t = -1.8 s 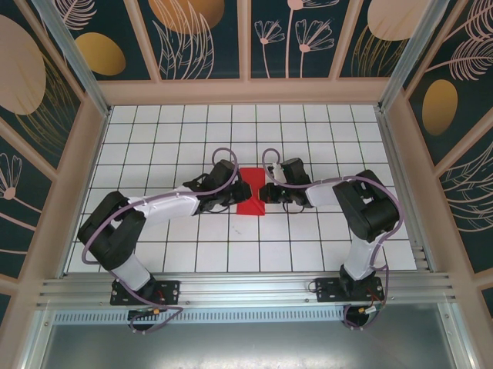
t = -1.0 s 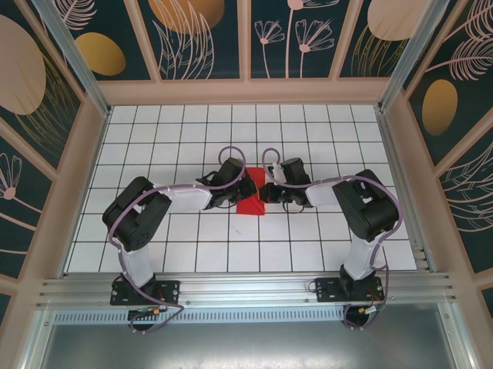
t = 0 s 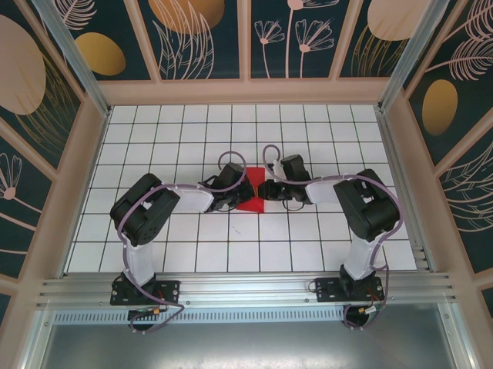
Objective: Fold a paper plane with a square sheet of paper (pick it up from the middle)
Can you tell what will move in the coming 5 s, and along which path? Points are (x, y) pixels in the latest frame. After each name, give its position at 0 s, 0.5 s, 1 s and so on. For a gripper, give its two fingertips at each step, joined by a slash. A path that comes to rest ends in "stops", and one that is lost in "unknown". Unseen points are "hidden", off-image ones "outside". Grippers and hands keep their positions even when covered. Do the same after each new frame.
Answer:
robot's right gripper: (258, 192)/(261, 192) (260, 189)/(261, 189) (255, 203)/(255, 204) (256, 207)/(256, 207) (257, 207)/(257, 208) (257, 213)/(257, 213) (256, 203)/(256, 203) (257, 208)/(257, 209) stops

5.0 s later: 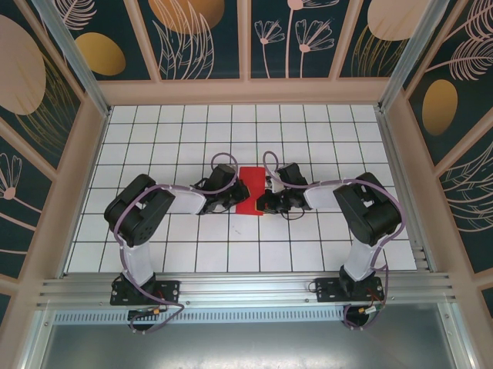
robot's left gripper: (246, 193)/(247, 193) (244, 190)/(245, 190) (240, 185)/(241, 185) (234, 179)/(236, 178) (245, 179)/(245, 179) (251, 191)/(251, 191) stops

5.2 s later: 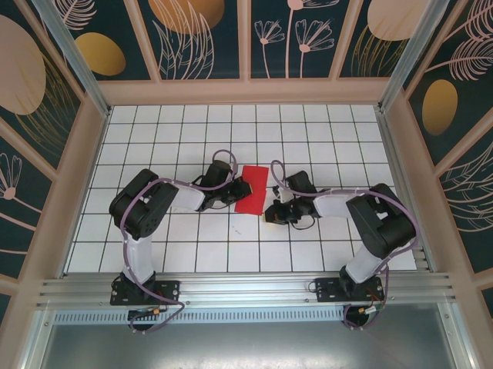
red folded paper: (251, 190) (250, 191) (250, 191) (250, 191) (250, 191) (250, 191) (250, 191) (248, 192) (247, 192) (249, 189) (264, 175)
robot's left gripper: (250, 191)/(250, 191) (247, 182)/(250, 181) (237, 186)/(240, 185) (236, 183)/(239, 182) (245, 185)/(246, 184) (245, 190)/(245, 190) (245, 191)/(245, 190) (242, 194)/(242, 194) (242, 193)/(243, 193) stops
robot's right gripper: (264, 219)/(265, 219) (276, 173)/(290, 176) (269, 184)/(281, 189) (263, 187)/(274, 192) (260, 187)/(270, 192) (257, 185)/(265, 190) (256, 185)/(263, 190) (256, 184)/(264, 190) (252, 189)/(260, 193) (252, 189)/(257, 192) (254, 192)/(255, 192)

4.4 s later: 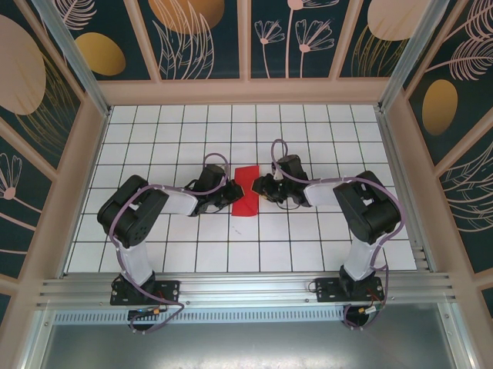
red folded paper: (246, 191) (261, 178) (277, 164) (285, 170) (271, 194) (263, 202) stops
robot's left gripper: (242, 193)/(243, 193) (242, 192)/(243, 191) (230, 173)/(234, 170) (191, 180)/(209, 171) (168, 184)/(189, 171) (166, 185)/(188, 172) (231, 190)/(244, 186) (246, 198)/(257, 195) (241, 201)/(252, 197) (244, 200)/(254, 196) (246, 199)/(255, 196)
robot's right gripper: (252, 188)/(257, 192) (253, 192)/(255, 193) (265, 181)/(266, 181) (286, 167)/(287, 167) (263, 198)/(264, 197) (240, 210)/(254, 204) (282, 186)/(296, 190) (272, 187)/(282, 190) (267, 188)/(278, 192) (269, 196)/(279, 199) (272, 205)/(281, 208)

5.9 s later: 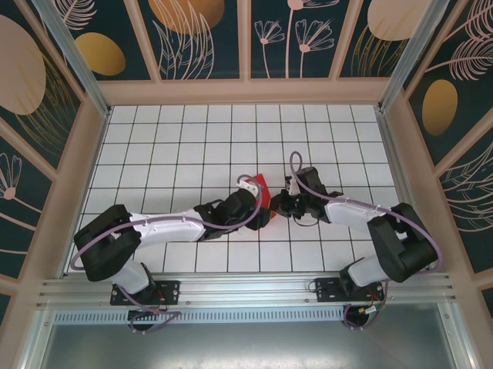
robot's left gripper: (253, 207)/(266, 211) (257, 216)/(271, 226) (256, 213)/(269, 222) (258, 214)/(272, 227) (260, 214)/(272, 226) (265, 216)/(267, 218) (263, 219)/(264, 219) (261, 218)/(261, 218) (259, 217)/(259, 217) (258, 218)/(259, 218) (252, 215)/(253, 215)
robot's right gripper: (269, 207)/(270, 207) (269, 205)/(270, 206) (269, 205)/(270, 206) (269, 206)/(270, 206) (269, 206)/(270, 207) (268, 204)/(269, 205) (268, 197)/(276, 202) (272, 189)/(280, 193) (270, 190)/(274, 192) (260, 183)/(262, 184) (258, 186)/(261, 186)

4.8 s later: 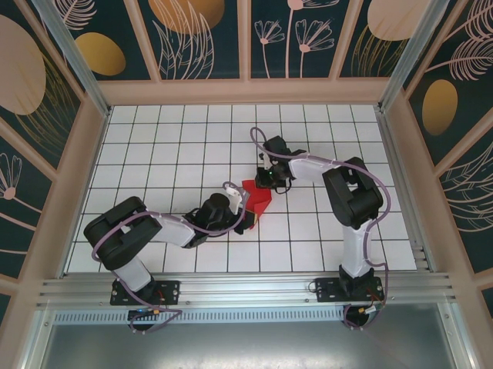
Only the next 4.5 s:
robot's right gripper: (258, 186)/(260, 186) (258, 186)/(261, 186) (258, 186)/(260, 186) (258, 186)/(260, 186) (257, 186)/(260, 186) (258, 181)/(261, 181) (259, 203)/(259, 203) (261, 207)/(262, 208) (261, 201)/(263, 201) (265, 201)/(266, 202)

